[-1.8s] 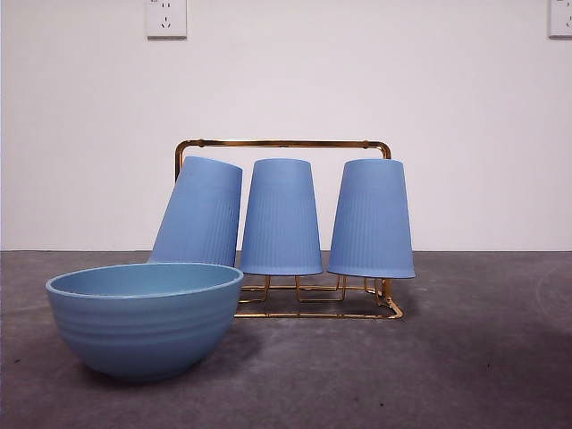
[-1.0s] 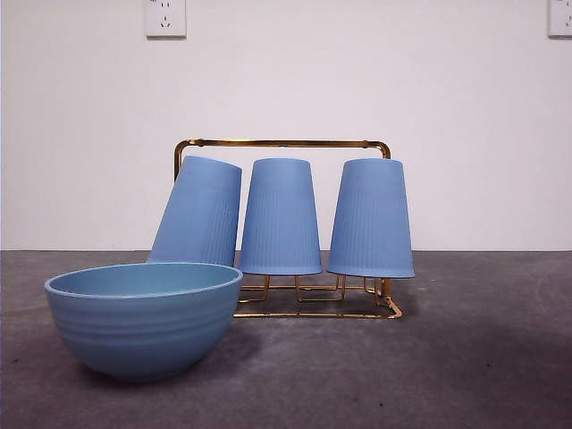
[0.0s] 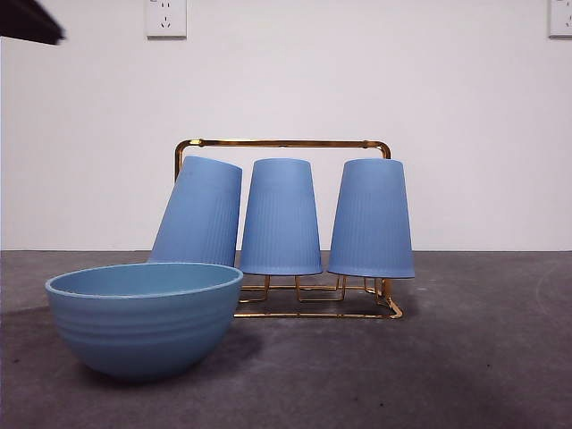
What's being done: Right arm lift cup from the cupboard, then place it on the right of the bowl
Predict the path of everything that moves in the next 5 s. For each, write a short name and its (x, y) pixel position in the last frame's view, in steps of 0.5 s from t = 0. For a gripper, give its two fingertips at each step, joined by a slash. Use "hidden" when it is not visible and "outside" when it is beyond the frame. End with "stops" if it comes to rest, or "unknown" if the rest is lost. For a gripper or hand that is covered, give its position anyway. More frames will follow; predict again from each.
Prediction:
blue ribbed cup: (372, 219) (372, 219) (372, 219) (372, 219) (372, 219) (372, 219) (372, 219) (372, 219) (372, 219) (373, 185) (388, 85)
left gripper: (63, 38)/(103, 0) (143, 47)/(183, 0) (155, 24)/(195, 0) (148, 49)/(188, 0) (143, 66)/(184, 0) (145, 63)/(187, 0) (135, 68)/(177, 0) (115, 51)/(156, 0) (97, 22)/(136, 0) (90, 19)/(129, 0) (98, 65)/(146, 0)
right gripper: outside (566, 11)/(526, 0) (522, 22)/(480, 0) (515, 48)/(471, 0) (507, 67)/(462, 0) (493, 67)/(442, 0) (460, 95)/(389, 46) (426, 152)/(345, 136) (407, 190)/(341, 186) (407, 164)/(348, 158) (426, 64)/(365, 47)

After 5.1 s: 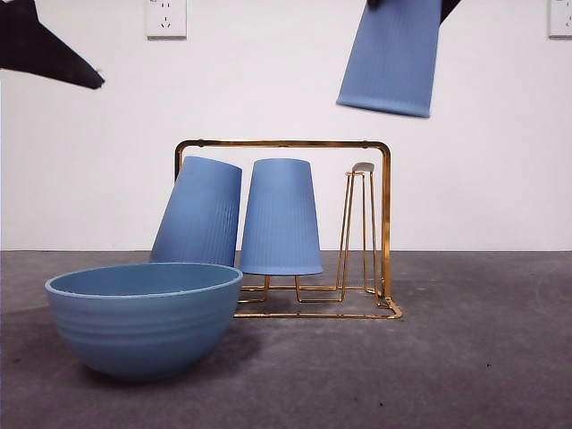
blue ribbed cup: (393, 50) (388, 58) (318, 99) (253, 148) (217, 122) (217, 115) (251, 134) (300, 213) (313, 270) (314, 281) (314, 281)
left gripper: (102, 84)/(154, 0) (158, 137)/(209, 14) (207, 169)/(249, 19) (215, 160)/(250, 14) (222, 86)/(234, 48) (233, 78)/(241, 62) (279, 108)/(289, 97) (336, 204)/(348, 200) (335, 264)/(361, 276) (302, 219)/(373, 233) (237, 71)/(319, 36)
right gripper: (433, 30)/(372, 8) (443, 46)/(378, 2) (383, 111)/(330, 30) (317, 168)/(272, 84) (279, 161)/(240, 66) (342, 183)/(287, 77) (476, 189)/(393, 88) outside outside outside outside

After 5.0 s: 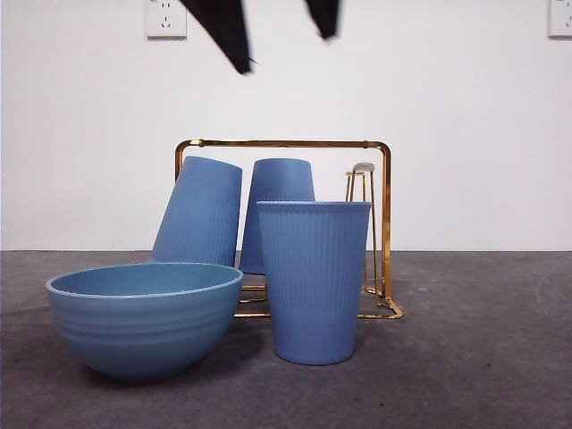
left gripper: (246, 72)/(328, 38) (40, 49)/(109, 8) outside outside outside outside outside outside outside outside outside

